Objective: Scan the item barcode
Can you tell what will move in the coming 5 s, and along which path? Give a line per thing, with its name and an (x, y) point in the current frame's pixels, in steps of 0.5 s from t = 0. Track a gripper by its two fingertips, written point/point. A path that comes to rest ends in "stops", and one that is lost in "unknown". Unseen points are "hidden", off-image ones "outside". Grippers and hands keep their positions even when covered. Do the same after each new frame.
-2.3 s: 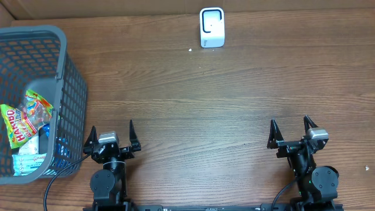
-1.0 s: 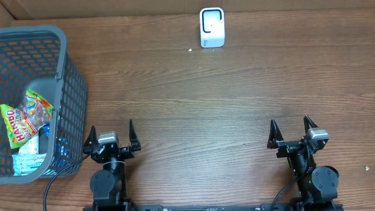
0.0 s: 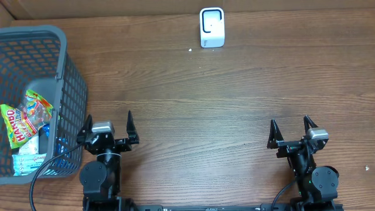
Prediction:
robot's left gripper: (94, 115)/(128, 112) (95, 106)/(131, 106) (88, 95)/(126, 95) (74, 86)/(117, 86) (75, 70)/(117, 69) (0, 98)/(39, 71) outside/(7, 98) (2, 133)/(19, 103) (18, 133)/(31, 105) (28, 128)/(31, 121) (31, 117)/(31, 117)

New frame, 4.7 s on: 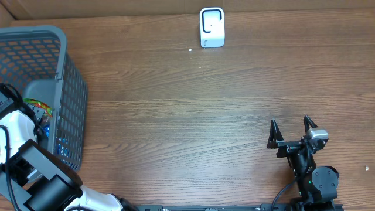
green Haribo candy bag: (27, 121) (34, 116) (36, 116) (37, 110) (30, 94) (23, 79) (15, 61) (55, 22) (159, 62) (195, 96) (203, 113)
robot's left gripper: (31, 123)/(31, 123) (20, 105)/(20, 105) (27, 121)/(43, 96) (43, 119)/(61, 98) (52, 109)/(53, 107) (45, 102)/(46, 101) (17, 66)/(17, 66) (66, 30)/(67, 30) (166, 70)/(166, 70) (188, 100)/(205, 97) (167, 70)/(194, 66)

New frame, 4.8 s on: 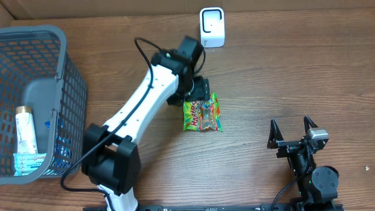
blue Oreo pack: (54, 138) hidden (54, 138) (54, 138) (54, 138) (54, 138) (54, 138) (39, 129) (21, 117) (39, 73) (110, 69)
robot's left gripper: (182, 98)/(205, 95) (101, 66)/(131, 55) (22, 109)/(49, 85) (9, 131)/(31, 103) (18, 133)/(37, 107) (42, 143)/(59, 122) (53, 148)/(68, 130) (62, 142)/(63, 141) (30, 118)/(30, 118) (34, 60)/(34, 60) (125, 62)/(126, 62)

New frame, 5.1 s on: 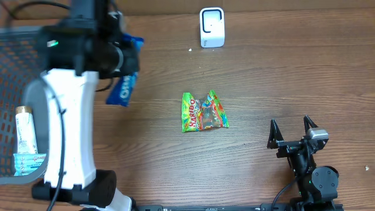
blue Oreo pack: (126, 72) (161, 103) (162, 111) (163, 114) stops
teal packet: (30, 164) (30, 164) (30, 164) (30, 164) (30, 164) (30, 164) (30, 164) hidden hidden hidden (25, 126)
robot's left gripper: (136, 68)/(136, 68) (164, 97)/(164, 97) (154, 109)/(177, 101) (111, 55)/(143, 46) (10, 102)/(40, 74) (10, 157)/(25, 123) (27, 165)/(38, 134) (38, 172)/(49, 145) (40, 173)/(48, 154) (45, 163)/(45, 162) (26, 122)/(26, 121)

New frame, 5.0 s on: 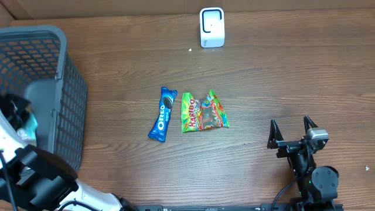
teal packet: (25, 126) (77, 92) (122, 72) (138, 106) (142, 109) stops
robot's left gripper: (26, 122)/(26, 121) (59, 57)/(60, 57) (125, 86)/(126, 86) (131, 113)/(142, 113) (120, 86)/(138, 86) (24, 73)/(50, 59) outside/(14, 91) (9, 121)/(31, 108) (16, 129)/(38, 121) (17, 130)/(38, 125) (16, 136)/(36, 130)

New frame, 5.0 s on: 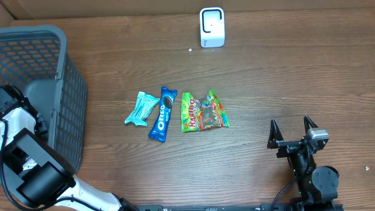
white tube with gold cap: (26, 139) (28, 135) (29, 132) hidden hidden (54, 51) (142, 65) (229, 79) (248, 91) (249, 95) (249, 95)
robot's left gripper: (16, 136)/(36, 130) (25, 134)/(26, 133) (48, 116)/(48, 116) (63, 97)/(63, 97) (47, 77)/(48, 77) (47, 47)/(47, 47) (161, 44)/(162, 44) (241, 68)/(241, 68) (243, 87)/(255, 85) (240, 78)/(260, 78) (151, 56)/(176, 54)

